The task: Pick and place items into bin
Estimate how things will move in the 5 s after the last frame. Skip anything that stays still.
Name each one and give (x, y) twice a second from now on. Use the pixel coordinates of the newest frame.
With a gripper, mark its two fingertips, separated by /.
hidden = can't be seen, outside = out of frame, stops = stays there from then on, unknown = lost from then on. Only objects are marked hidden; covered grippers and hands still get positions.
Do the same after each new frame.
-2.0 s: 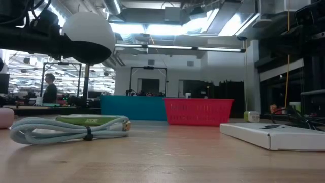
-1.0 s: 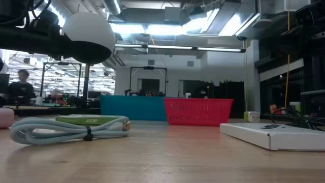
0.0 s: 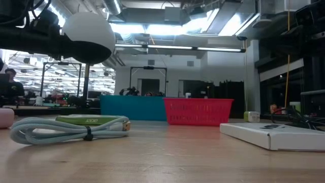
robot's left gripper: (90, 51)/(90, 51) (90, 51)/(90, 51) (90, 51)/(90, 51) (90, 47)/(90, 47) (88, 49)/(87, 49) (94, 56)/(94, 56) (103, 54)/(103, 54) (106, 50)/(106, 50) (107, 50)/(107, 49) (108, 48)/(108, 48) (108, 47)/(108, 47)
robot's right gripper: (257, 47)/(257, 47) (257, 47)/(257, 47) (257, 47)/(257, 47) (257, 47)/(257, 47) (256, 39)/(256, 39) (251, 41)/(251, 41) (248, 44)/(248, 44) (238, 47)/(238, 47) (229, 54)/(229, 54) (231, 70)/(231, 70) (238, 79)/(238, 79)

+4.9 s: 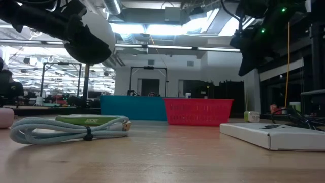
green and white charger plug: (252, 117) (252, 117) (252, 117) (252, 117) (252, 117) (252, 117) (252, 117) (250, 117) (247, 115) (224, 82) (209, 56)
robot's right gripper: (238, 78)/(238, 78) (241, 84)/(244, 84) (241, 92)/(251, 93) (242, 107)/(252, 107) (242, 117)/(252, 116) (240, 119)/(251, 118) (240, 121)/(250, 120) (242, 121)/(248, 120) (238, 118)/(243, 117) (217, 82)/(220, 83) (202, 53)/(202, 56)

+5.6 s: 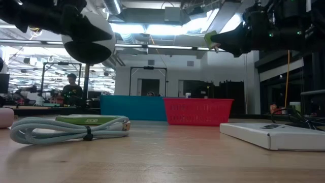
green and white charger plug: (212, 40) (212, 37) (206, 26) (188, 33) (178, 35) stops
robot's left gripper: (112, 37)/(112, 37) (130, 32)/(130, 32) (155, 31)/(155, 31) (164, 36)/(164, 36) (164, 37)/(164, 36) (163, 40)/(163, 40) (163, 40)/(163, 40) (162, 40)/(164, 38) (164, 33)/(165, 29) (175, 38)/(176, 35) (175, 33)/(176, 30)
robot's right gripper: (209, 42)/(208, 45) (209, 40)/(208, 42) (202, 29)/(201, 32) (177, 37)/(177, 39) stops

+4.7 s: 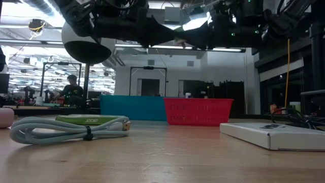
red plastic basket: (198, 111) (198, 111) (198, 111) (198, 111) (204, 112) (210, 112) stops
robot's left gripper: (175, 36)/(176, 32) (175, 32)/(176, 29) (175, 31)/(176, 28) (175, 31)/(176, 29) (174, 31)/(174, 31) (173, 33)/(173, 33) (162, 27)/(162, 27) (153, 43)/(153, 43) (143, 56)/(143, 56) stops
robot's right gripper: (176, 38)/(176, 39) (176, 37)/(176, 38) (176, 37)/(176, 39) (176, 37)/(176, 40) (175, 41)/(176, 45) (175, 41)/(176, 43) (176, 43)/(176, 43) (173, 55)/(173, 55) (184, 74)/(184, 74) (189, 79)/(189, 79) (189, 79)/(189, 79)

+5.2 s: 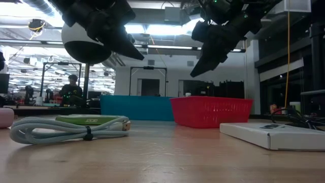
robot's left gripper: (141, 59)/(141, 59) (134, 61)/(134, 60) (129, 57)/(129, 57) (131, 51)/(131, 51) (112, 53)/(112, 53) (113, 53)/(113, 53) (107, 57)/(107, 57) (108, 41)/(108, 41) (119, 27)/(119, 27) (125, 14)/(125, 14) (125, 15)/(125, 15)
robot's right gripper: (189, 78)/(189, 78) (186, 69)/(186, 69) (183, 69)/(183, 69) (202, 68)/(202, 68) (217, 62)/(217, 62) (218, 62)/(218, 62) (219, 63)/(219, 63) (241, 78)/(241, 78) (274, 82)/(274, 82) (297, 91)/(297, 91) (298, 106)/(304, 106)

